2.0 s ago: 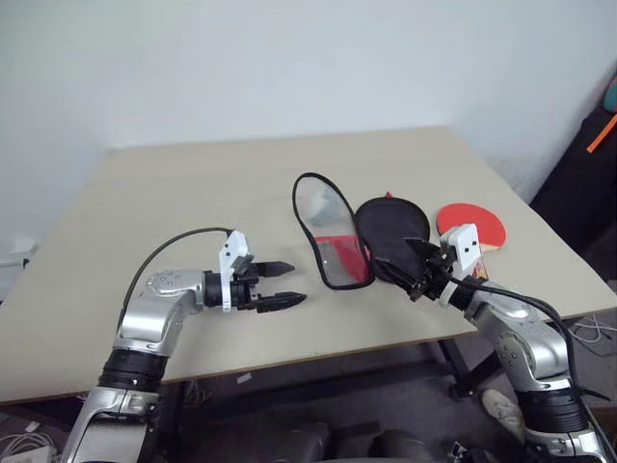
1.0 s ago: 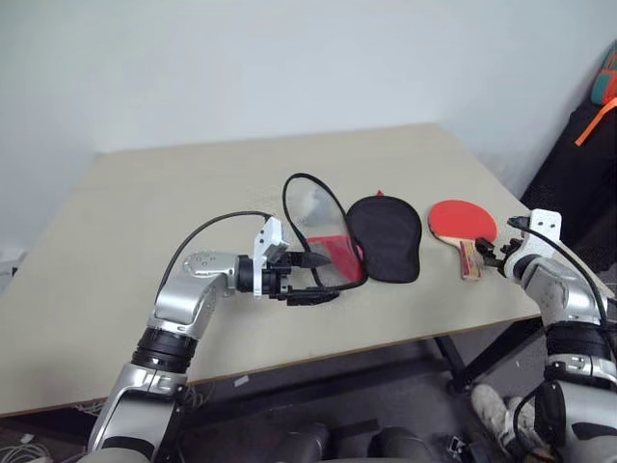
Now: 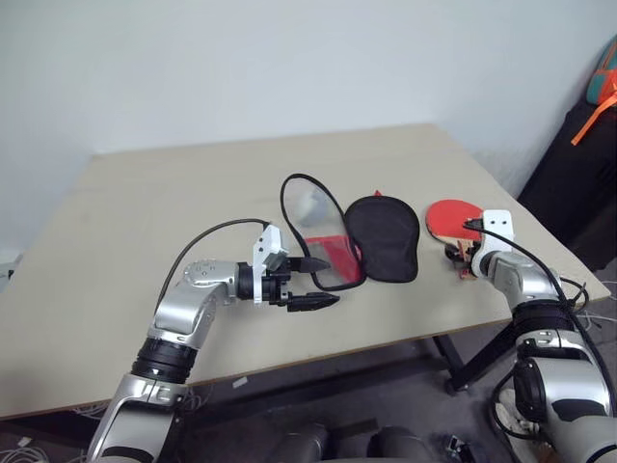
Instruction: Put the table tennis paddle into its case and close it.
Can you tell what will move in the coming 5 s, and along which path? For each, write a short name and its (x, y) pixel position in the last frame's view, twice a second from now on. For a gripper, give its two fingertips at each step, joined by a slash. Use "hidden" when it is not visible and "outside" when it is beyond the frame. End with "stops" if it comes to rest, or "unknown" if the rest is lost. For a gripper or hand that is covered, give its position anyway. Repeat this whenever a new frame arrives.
red table tennis paddle: (460, 231) (458, 231) (460, 223) (387, 205) (372, 221) (371, 225) (371, 226) (368, 226) (366, 226) (366, 228) (374, 244)
red and black paddle case: (349, 235) (348, 235) (345, 235) (336, 235) (336, 235) (336, 235) (336, 235) (335, 236) (335, 236) (334, 238) (338, 254)
blue-grey plush zipper charm: (310, 206) (309, 206) (308, 206) (298, 207) (298, 207) (298, 207) (298, 207) (297, 207) (296, 207) (296, 207) (304, 216)
left gripper: (331, 265)/(340, 298) (334, 265)/(343, 297) (323, 276)/(334, 306) (325, 268)/(335, 299) (328, 265)/(339, 297) (328, 263)/(339, 295) (311, 249)/(323, 277) (303, 239)/(317, 264) (302, 235)/(316, 259) (302, 236)/(317, 259) (300, 231)/(315, 253)
right gripper: (447, 249)/(474, 246) (453, 254)/(469, 251) (453, 247)/(469, 245) (386, 230)/(402, 229) (370, 244)/(386, 242) (367, 250)/(387, 247) (397, 239)/(422, 239) (391, 250)/(412, 243) (393, 269)/(400, 256) (385, 276)/(397, 261) (395, 302)/(401, 290)

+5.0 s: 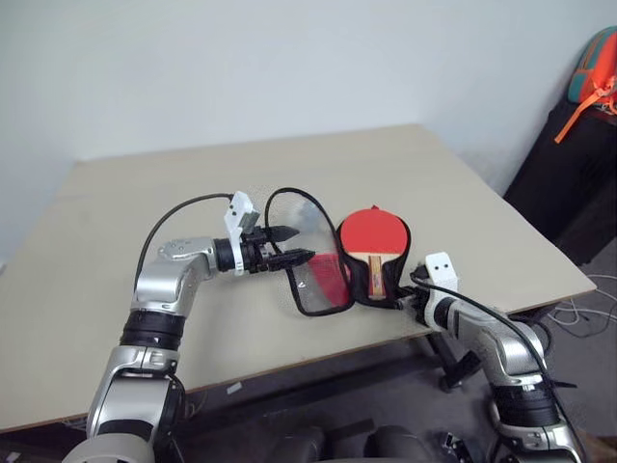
red table tennis paddle: (374, 244) (379, 260) stops
red and black paddle case: (338, 254) (343, 267) (346, 267) (345, 267) (350, 268) (371, 271) (382, 273) stops
blue-grey plush zipper charm: (304, 216) (312, 222) (316, 222) (315, 222) (318, 221) (324, 219) stops
left gripper: (300, 231)/(315, 253) (299, 231)/(314, 253) (296, 231)/(311, 255) (269, 212)/(286, 235) (276, 248)/(288, 278) (330, 248)/(343, 276) (360, 250)/(374, 270) (375, 266)/(383, 279) (389, 283)/(391, 288) (382, 285)/(386, 288) (354, 297)/(357, 303)
right gripper: (395, 302)/(401, 290) (397, 314)/(403, 309) (393, 308)/(415, 300) (400, 250)/(427, 245) (405, 239)/(433, 238) (439, 226)/(468, 232) (453, 220)/(483, 230) (443, 225)/(473, 232) (433, 230)/(463, 234) (441, 227)/(471, 233) (444, 230)/(475, 233)

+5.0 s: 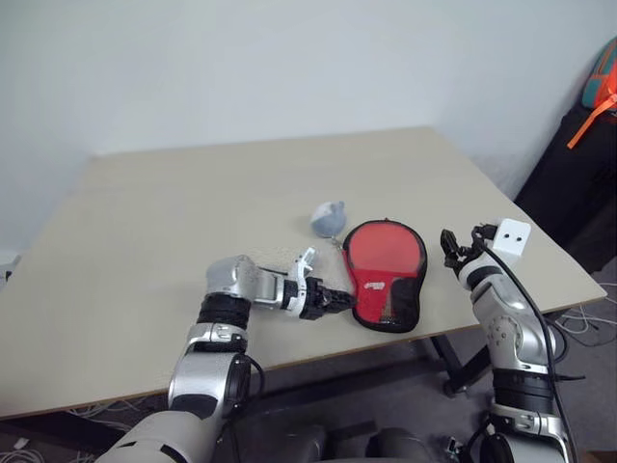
red table tennis paddle: (384, 261) (386, 261) (381, 263) (386, 264) (397, 265) (395, 267) (391, 280) (391, 296) (390, 300) stops
red and black paddle case: (385, 273) (386, 273) (383, 275) (387, 276) (399, 278) (397, 279) (391, 292) (391, 310) (391, 314) (392, 319) (389, 319)
blue-grey plush zipper charm: (328, 219) (329, 219) (327, 219) (331, 219) (333, 227) (332, 227) (332, 235) (335, 247) (336, 248) (339, 250) (333, 250)
left gripper: (354, 297)/(357, 303) (365, 298)/(362, 303) (373, 285)/(350, 298) (381, 285)/(355, 298) (411, 291)/(393, 302) (394, 300)/(386, 306) (384, 318)/(377, 321) (377, 333)/(370, 335) (362, 329)/(356, 332) (358, 319)/(352, 324) (388, 342)/(374, 346)
right gripper: (444, 230)/(475, 233) (445, 230)/(476, 233) (447, 233)/(477, 236) (449, 235)/(479, 238) (448, 235)/(478, 238) (449, 236)/(478, 239) (448, 239)/(476, 241) (441, 239)/(469, 241) (429, 230)/(457, 232) (413, 212)/(442, 213) (371, 231)/(395, 226)

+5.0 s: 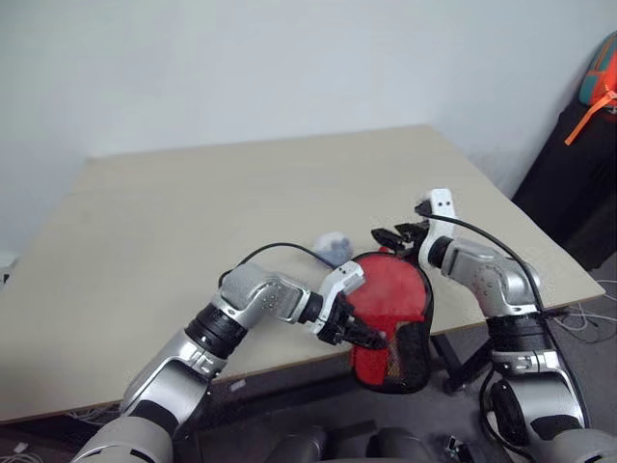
red table tennis paddle: (388, 304) (399, 304) (393, 304) (396, 304) (396, 304) (397, 304) (400, 305) (402, 305) (406, 306) (409, 308) (411, 309)
red and black paddle case: (389, 319) (399, 318) (393, 319) (396, 319) (396, 319) (397, 319) (400, 320) (402, 320) (406, 322) (409, 323) (412, 324)
blue-grey plush zipper charm: (333, 250) (343, 251) (337, 251) (344, 247) (351, 241) (376, 239) (416, 253) (455, 267) (479, 296) (481, 345) (484, 397)
left gripper: (388, 342)/(374, 346) (398, 347)/(386, 347) (389, 342)/(377, 344) (392, 340)/(381, 342) (393, 340)/(382, 342) (394, 340)/(383, 342) (396, 340)/(385, 342) (397, 340)/(387, 342) (400, 341)/(390, 343) (403, 342)/(392, 344) (405, 343)/(394, 344)
right gripper: (371, 231)/(395, 226) (335, 236)/(361, 227) (333, 238)/(357, 229) (339, 242)/(356, 233) (349, 241)/(357, 234) (372, 242)/(378, 235) (412, 255)/(418, 249) (451, 268)/(459, 263) (476, 298)/(486, 292) (479, 348)/(492, 342) (481, 402)/(498, 396)

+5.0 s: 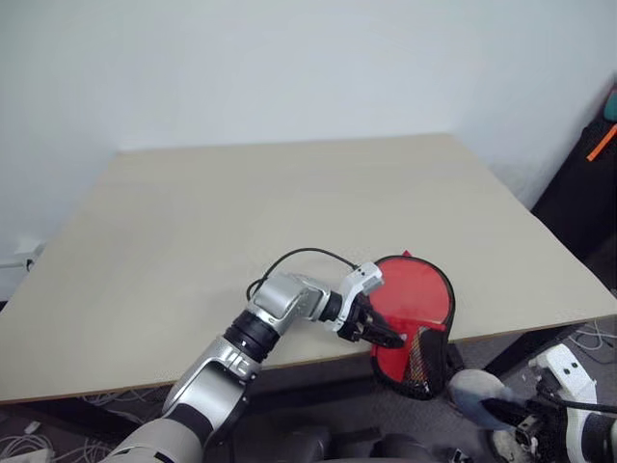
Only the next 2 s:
blue-grey plush zipper charm: (484, 397) (481, 401) (415, 398) (413, 407) (415, 411)
left gripper: (405, 343)/(394, 344) (408, 345)/(398, 346) (408, 342)/(397, 344) (390, 302)/(380, 299) (365, 278)/(358, 266)
right gripper: (481, 402)/(498, 396) (475, 410)/(498, 391) (463, 394)/(495, 367) (450, 306)/(486, 294) (439, 262)/(475, 258)

